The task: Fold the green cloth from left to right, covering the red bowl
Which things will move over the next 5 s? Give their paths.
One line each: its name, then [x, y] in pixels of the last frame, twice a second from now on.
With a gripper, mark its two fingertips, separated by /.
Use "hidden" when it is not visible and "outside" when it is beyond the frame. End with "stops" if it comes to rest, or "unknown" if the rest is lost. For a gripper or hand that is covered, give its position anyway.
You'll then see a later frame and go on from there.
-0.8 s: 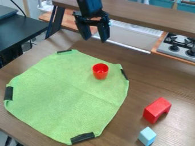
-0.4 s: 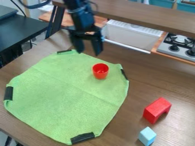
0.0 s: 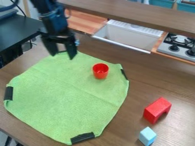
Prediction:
green cloth: [67, 95] [67, 95] [67, 95] [67, 95] [67, 95] [65, 95] [63, 95] [69, 94] [78, 96] [85, 91] [91, 86]
black robot gripper: [54, 56]/[72, 59] [20, 68]/[39, 73] [0, 85]/[19, 89] [0, 95]/[13, 96] [1, 98]/[13, 99] [4, 97]/[11, 98] [2, 98]/[8, 98] [19, 81]/[24, 81] [52, 74]/[57, 73] [79, 70]/[85, 69] [107, 65]/[113, 65]

